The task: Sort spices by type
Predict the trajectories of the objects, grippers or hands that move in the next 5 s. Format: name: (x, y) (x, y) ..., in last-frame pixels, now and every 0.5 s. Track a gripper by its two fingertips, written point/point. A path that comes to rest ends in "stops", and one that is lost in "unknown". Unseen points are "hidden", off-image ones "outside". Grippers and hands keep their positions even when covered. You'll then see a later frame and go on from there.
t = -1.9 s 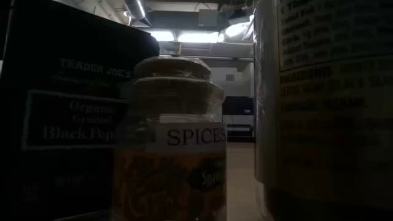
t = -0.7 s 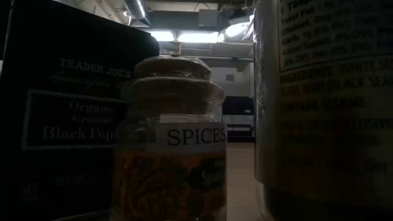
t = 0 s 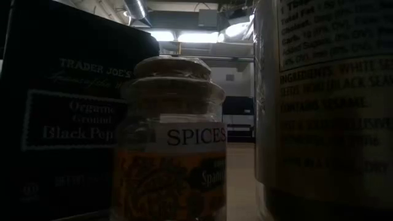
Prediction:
right gripper: outside outside outside outside (214, 79)/(234, 76) (203, 94)/(223, 94) (196, 110)/(216, 112) (195, 122)/(214, 123) (199, 119)/(214, 121) (204, 105)/(218, 107) (218, 97)/(233, 100)

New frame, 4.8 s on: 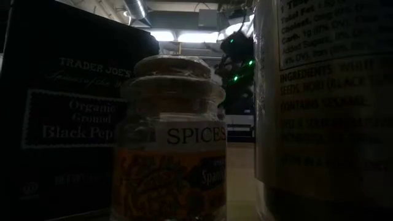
glass saffron jar with orange label: (170, 144) (170, 144) (170, 144) (170, 144) (170, 144) (170, 144) (170, 144) (170, 144) (170, 144) (157, 143) (108, 139)
tall sesame and seaweed seasoning jar: (327, 109) (327, 109) (327, 109) (327, 109) (327, 109) (327, 109) (327, 109) (327, 109) (319, 109) (304, 109) (277, 109)
right gripper: (206, 97)/(221, 99) (236, 97)/(251, 100) (265, 98)/(280, 100) (289, 98)/(305, 100) (292, 98)/(310, 100) (257, 88)/(276, 89) (231, 84)/(251, 86) (208, 90)/(227, 93) (198, 100)/(219, 102) (196, 108)/(217, 110) (207, 110)/(228, 112)

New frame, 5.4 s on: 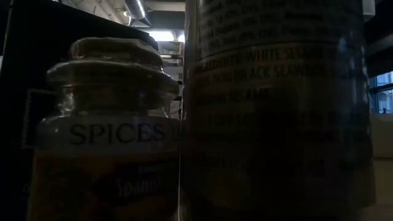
right gripper: (212, 110)/(232, 112) (217, 109)/(235, 111) (223, 108)/(239, 109) (254, 102)/(269, 105) (291, 96)/(306, 99) (311, 88)/(327, 91) (304, 77)/(319, 80) (297, 69)/(309, 72) stops

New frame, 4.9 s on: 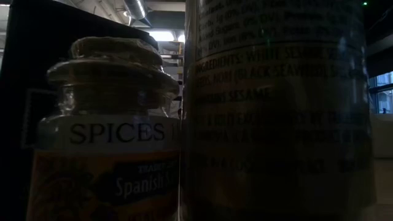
tall sesame and seaweed seasoning jar: (277, 109) (277, 109) (278, 109) (283, 109) (283, 109) (283, 109) (283, 109) (280, 108) (272, 103) (240, 40) (176, 14)
left gripper: outside outside (209, 28)/(239, 12) outside outside (206, 46)/(282, 25) (206, 52)/(288, 33) (205, 60)/(295, 43) (203, 63)/(295, 43) outside outside

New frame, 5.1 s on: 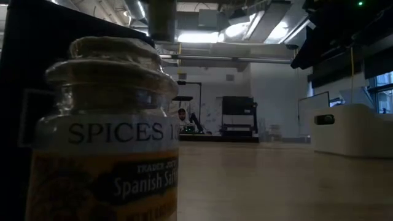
tall sesame and seaweed seasoning jar: (161, 15) (111, 21) hidden hidden hidden hidden hidden hidden hidden hidden hidden
left gripper: outside (98, 15)/(128, 17) (86, 61)/(114, 61) (65, 82)/(93, 82) (61, 90)/(89, 90) (61, 95)/(89, 95) (60, 95)/(90, 95) (55, 95)/(95, 95) (64, 88)/(103, 88) (105, 69)/(138, 68) (131, 46)/(162, 44)
right gripper: (290, 67)/(302, 69) (282, 70)/(286, 71) (276, 63)/(281, 64) (274, 68)/(278, 70) (274, 69)/(277, 71) (274, 70)/(277, 72) (274, 72)/(278, 74) (274, 72)/(278, 74) (274, 72)/(278, 74) (274, 72)/(277, 74) (271, 72)/(277, 73)

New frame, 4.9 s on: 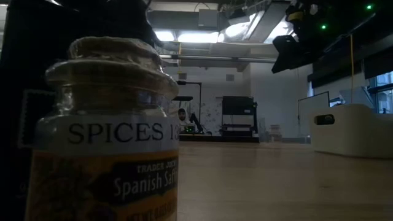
left gripper: (132, 49)/(163, 47) (129, 34)/(157, 32) (115, 9)/(151, 5) (107, 5)/(140, 7) (64, 40)/(98, 43) outside outside outside outside outside outside
right gripper: (271, 71)/(275, 73) (269, 75)/(287, 74) (268, 76)/(286, 76) stops

